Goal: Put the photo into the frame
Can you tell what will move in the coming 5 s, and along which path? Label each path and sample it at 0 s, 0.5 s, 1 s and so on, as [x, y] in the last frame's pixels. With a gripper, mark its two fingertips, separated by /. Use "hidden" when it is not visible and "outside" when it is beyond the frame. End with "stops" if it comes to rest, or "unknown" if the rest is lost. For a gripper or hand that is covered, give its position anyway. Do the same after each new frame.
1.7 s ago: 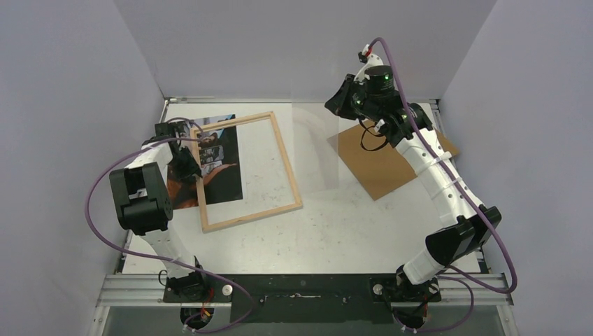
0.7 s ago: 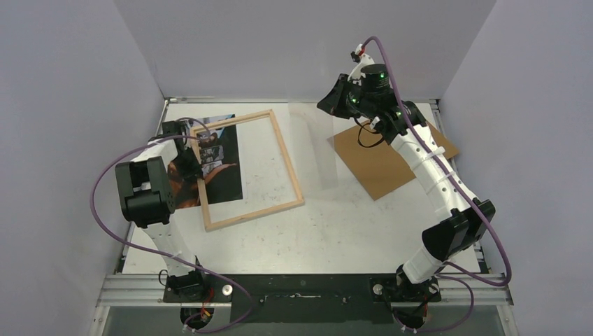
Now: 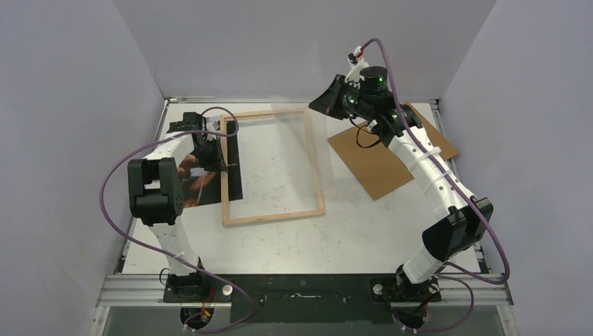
clear plastic sheet: [298, 131] [290, 141] [284, 148] [276, 150] [271, 152] [272, 155] [273, 157] stops
robot's left gripper: [224, 171]/[226, 170] [231, 174]/[233, 174] [228, 170]/[235, 168] [207, 153]/[215, 148] [206, 170]/[213, 165] [207, 176]/[213, 170] [213, 179]/[219, 173] [220, 174]/[224, 169] [224, 172]/[228, 167] [228, 168]/[230, 166] [229, 168]/[230, 166]
robot's right gripper: [310, 106]/[310, 106] [302, 114]/[302, 114] [301, 117]/[301, 117] [287, 115]/[287, 115] [268, 121]/[268, 121] [279, 125]/[279, 125] [280, 132]/[280, 132] [290, 132]/[290, 132] [292, 131]/[292, 131] [293, 136]/[293, 136] [293, 136]/[293, 136]

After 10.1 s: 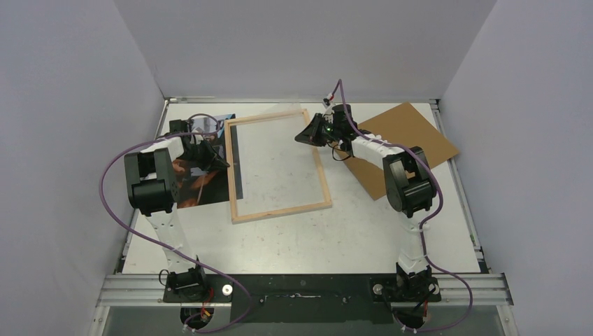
robot's right gripper: [295, 139]/[295, 139] [290, 134]/[290, 134] [288, 132]/[288, 132] [286, 136]/[290, 141] [290, 144]/[290, 144] [287, 136]/[287, 136] [282, 124]/[282, 124] [282, 123]/[282, 123] [279, 120]/[279, 120] [285, 131]/[285, 131] [294, 136]/[294, 136]

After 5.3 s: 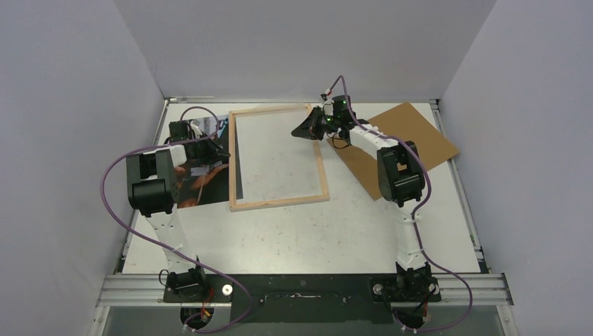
robot's right gripper: [291, 133]/[291, 133] [289, 135]/[289, 135] [289, 129]/[289, 129] [287, 126]/[287, 126] [283, 125]/[283, 125] [282, 123]/[282, 123] [282, 126]/[282, 126] [282, 125]/[282, 125] [280, 122]/[280, 122] [280, 124]/[280, 124] [284, 130]/[285, 131]

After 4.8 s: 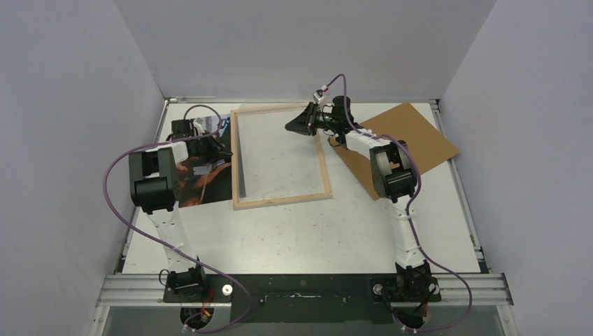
wooden picture frame: [277, 155] [277, 155] [277, 155] [278, 155] [279, 155] [279, 155] [279, 155] [279, 155] [286, 167] [292, 176] [292, 176]
clear plastic sheet: [275, 149] [276, 151] [277, 153] [278, 154] [279, 155] [279, 155] [279, 155] [279, 155] [286, 167] [292, 176] [292, 176]
robot's left gripper: [233, 155]/[233, 155] [233, 155]/[233, 155] [233, 155]/[233, 155] [233, 155]/[233, 155] [233, 157]/[234, 155] [232, 158]/[236, 153] [232, 157]/[237, 151] [235, 157]/[238, 154] [244, 171]/[248, 168] [242, 173]/[250, 168] [239, 167]/[248, 161]
robot's right gripper: [284, 127]/[284, 127] [285, 132]/[287, 134] [288, 127]/[291, 132] [293, 133]/[299, 138] [306, 136]/[316, 142] [313, 132]/[325, 138] [316, 144]/[325, 146] [319, 149]/[321, 150] [329, 173]/[333, 173] [329, 155]/[339, 156] [326, 138]/[329, 139]

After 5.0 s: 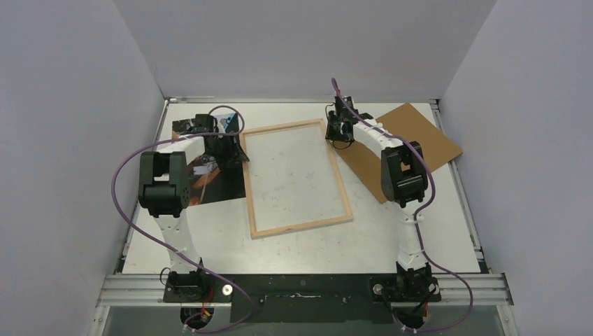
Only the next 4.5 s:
robot's left gripper: [239, 166]/[248, 161] [240, 164]/[249, 159] [243, 163]/[251, 157] [244, 162]/[252, 156] [239, 162]/[248, 156] [206, 157]/[215, 150] [186, 172]/[196, 164] [162, 188]/[181, 174] [162, 192]/[179, 178] [165, 196]/[181, 181]
robot's right gripper: [327, 137]/[329, 137] [326, 132]/[329, 133] [321, 133]/[329, 133] [320, 138]/[328, 138] [322, 133]/[333, 135] [323, 131]/[334, 134] [308, 139]/[319, 141] [249, 158]/[260, 159] [216, 188]/[228, 187] [220, 188]/[232, 185]

